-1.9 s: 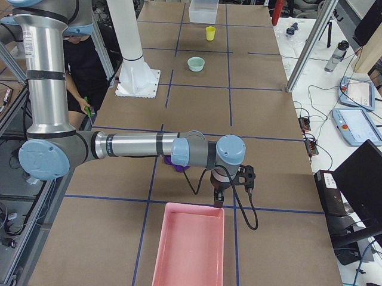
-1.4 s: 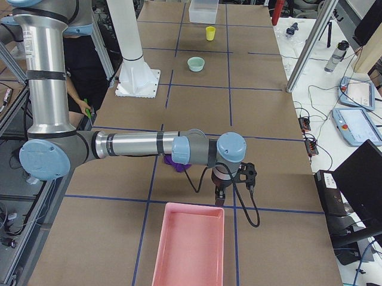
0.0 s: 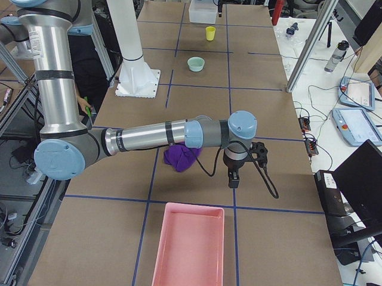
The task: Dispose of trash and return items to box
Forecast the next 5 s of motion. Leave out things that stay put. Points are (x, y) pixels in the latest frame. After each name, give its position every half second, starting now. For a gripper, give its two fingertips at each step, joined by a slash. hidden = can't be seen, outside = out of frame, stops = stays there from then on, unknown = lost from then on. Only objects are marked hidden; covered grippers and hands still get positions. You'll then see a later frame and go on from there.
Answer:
yellow cup: (210, 33) (210, 33) (210, 33) (210, 32) (211, 30) (211, 27) (213, 20) (217, 9) (220, 1) hidden hidden
robot's left gripper: (219, 17)/(218, 21) (213, 23)/(212, 27) (210, 26)/(210, 31) (211, 27)/(210, 32) (210, 31)/(210, 32) (210, 30)/(210, 30) (214, 16)/(214, 16) outside outside stops
robot's right gripper: (229, 166)/(231, 186) (229, 165)/(231, 185) (231, 163)/(231, 183) (230, 164)/(231, 184) (230, 164)/(231, 184) (230, 162)/(231, 182) (224, 157)/(223, 177) (214, 140)/(211, 158) (201, 137)/(197, 152) (187, 140)/(185, 153) (179, 143)/(177, 156)

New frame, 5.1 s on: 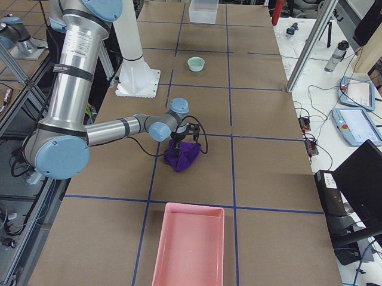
purple cloth: (181, 155) (181, 156) (182, 155) (190, 146) (198, 137) (205, 131) (212, 125) (219, 124) (221, 152) (224, 180) (217, 209)
yellow cup: hidden hidden hidden hidden (210, 4) (209, 7) (207, 11) (206, 14) stops
robot's left gripper: outside outside outside outside (210, 2)/(210, 2) (208, 9)/(207, 9) (207, 10)/(207, 11) (210, 4)/(207, 8) outside outside (216, 10)/(214, 13)
robot's right gripper: (178, 143)/(177, 156) (177, 148)/(176, 155) (177, 148)/(177, 149) (186, 139)/(186, 139) (196, 127)/(196, 127) (208, 117)/(207, 117) (213, 111)/(213, 111) (216, 106)/(216, 107) (219, 112)/(219, 113) (225, 150)/(225, 150) (217, 195)/(217, 195)

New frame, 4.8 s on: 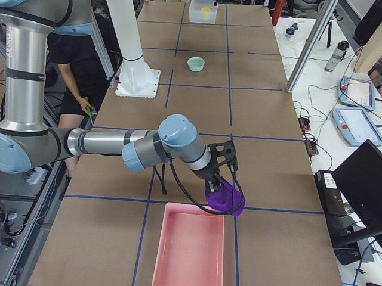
purple cloth: (225, 197) (205, 227) (192, 247) (190, 252) (188, 256) stops
mint green bowl: (196, 64) (196, 64) (196, 64) (196, 64) (196, 64) (196, 64) (197, 64) (200, 60) (204, 50) (210, 37) (217, 22)
robot's left gripper: (218, 2)/(216, 5) (213, 22)/(212, 24) (210, 32)/(210, 34) (209, 37)/(209, 40) (201, 50)/(201, 54) (197, 57)/(198, 63) (197, 60)/(198, 64) (197, 63)/(197, 63) (199, 52)/(199, 52) (212, 36)/(212, 36) (219, 24)/(219, 24)
robot's right gripper: (223, 179)/(223, 179) (204, 215)/(204, 216) (190, 242)/(190, 242) (189, 241)/(190, 253) (192, 230)/(197, 255) (196, 221)/(201, 245) (207, 199)/(210, 224) (216, 188)/(218, 211) (218, 178)/(219, 199) (222, 177)/(223, 197) (228, 171)/(228, 192)

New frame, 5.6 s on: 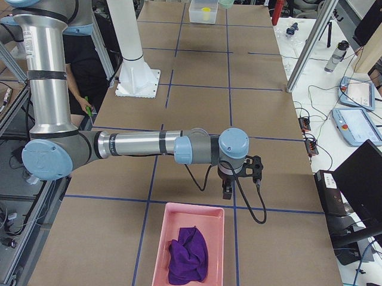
mint green bowl: (226, 2) hidden hidden hidden (207, 7) stops

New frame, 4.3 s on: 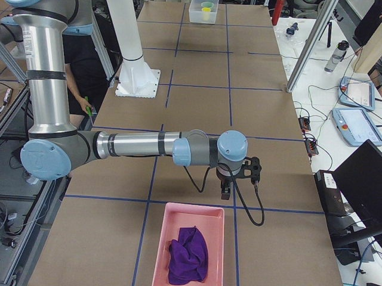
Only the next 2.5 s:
robot's right gripper: (225, 173)/(225, 195) (225, 175)/(224, 196) (225, 175)/(224, 196) (224, 177)/(223, 199) (224, 180)/(223, 202) (225, 181)/(224, 203)

